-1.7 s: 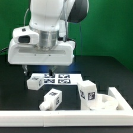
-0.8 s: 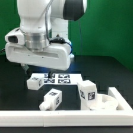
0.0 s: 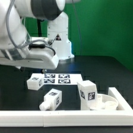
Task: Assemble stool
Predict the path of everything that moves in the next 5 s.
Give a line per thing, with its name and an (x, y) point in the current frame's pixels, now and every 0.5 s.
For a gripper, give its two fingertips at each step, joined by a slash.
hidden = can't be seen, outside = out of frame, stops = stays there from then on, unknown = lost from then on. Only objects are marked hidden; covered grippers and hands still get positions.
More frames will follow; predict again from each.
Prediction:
white stool leg: (36, 82) (36, 82) (36, 82) (36, 81) (40, 76) (52, 65) (64, 57) (72, 59) (81, 61) (89, 64) (95, 69)
gripper: (24, 71)/(42, 73) (27, 76)/(44, 78) (26, 79)/(41, 82) (26, 80)/(41, 84) (33, 74)/(42, 75) (33, 69)/(43, 69) (58, 55)/(70, 56) (59, 58)/(70, 59) (81, 60)/(93, 59) (94, 66)/(106, 66) (106, 69)/(118, 69)

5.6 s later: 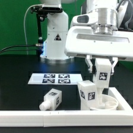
white stool leg: (102, 75) (107, 79) (111, 81) (113, 84) (115, 86) (114, 89) (111, 91) (112, 91) (114, 91) stops
gripper: (96, 73)/(108, 74) (100, 76)/(113, 77) (105, 79)/(117, 80) (106, 82)/(118, 83) (109, 84)/(121, 85) (107, 88)/(119, 89) (101, 88)/(124, 90) (103, 87)/(127, 88) (106, 85)/(131, 85) (101, 83)/(126, 84) (105, 85)/(120, 86)

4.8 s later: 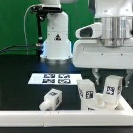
white stool leg: (113, 91) (114, 92) (114, 92) (114, 93) (115, 94) stops
gripper: (100, 84)/(125, 86) (106, 84)/(119, 86) (107, 84)/(113, 88) (110, 84)/(109, 88) (114, 85)/(108, 90) (114, 80)/(112, 87) (109, 76)/(120, 82) (104, 77)/(129, 79) (103, 77)/(130, 78) (106, 79)/(128, 76) (107, 86)/(127, 82)

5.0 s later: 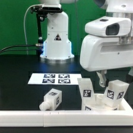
white stool leg: (115, 95) (115, 95) (114, 95) (113, 95) (111, 95) (109, 95) (108, 94) (109, 94) stops
white stool leg: (87, 93) (87, 93) (89, 94) (90, 94) (89, 94) (88, 94) (87, 94) stops
gripper: (107, 86)/(127, 82) (108, 89)/(122, 87) (110, 87)/(123, 89) (111, 86)/(122, 90) (113, 86)/(117, 91) (115, 87)/(114, 91) (117, 87)/(114, 91) (118, 74)/(124, 82) (114, 73)/(130, 78) (107, 74)/outside (102, 76)/(128, 75)

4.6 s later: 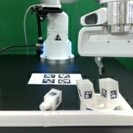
white stool leg: (109, 94) (109, 94) (109, 94) (110, 94) (110, 94) (112, 94) (114, 95) (115, 95) stops
gripper: (106, 74)/outside (101, 78)/(126, 76) (100, 81)/(122, 78) (100, 88)/(123, 86) (106, 88)/(118, 87) (109, 85)/(121, 87) (109, 86)/(119, 89) (113, 86)/(116, 90) (117, 86)/(113, 90) (117, 83)/(115, 91) (112, 81)/(122, 88)

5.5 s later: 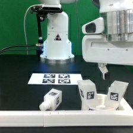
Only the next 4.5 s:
white stool leg: (115, 96) (115, 96) (115, 96) (115, 96) (115, 96) (115, 96) (111, 97) (105, 98) (98, 97) (91, 96)
white stool leg: (88, 94) (88, 94) (88, 94) (88, 94) (88, 94) (88, 91) (88, 88) (89, 86) (92, 85) (95, 84)
gripper: (110, 80)/outside (110, 80)/outside (112, 83)/outside (113, 85)/(127, 81) (110, 92)/(122, 86) (111, 90)/(120, 88) (104, 91)/(117, 91) (101, 90)/(115, 92) (94, 89)/(106, 93) (89, 88)/(99, 92)

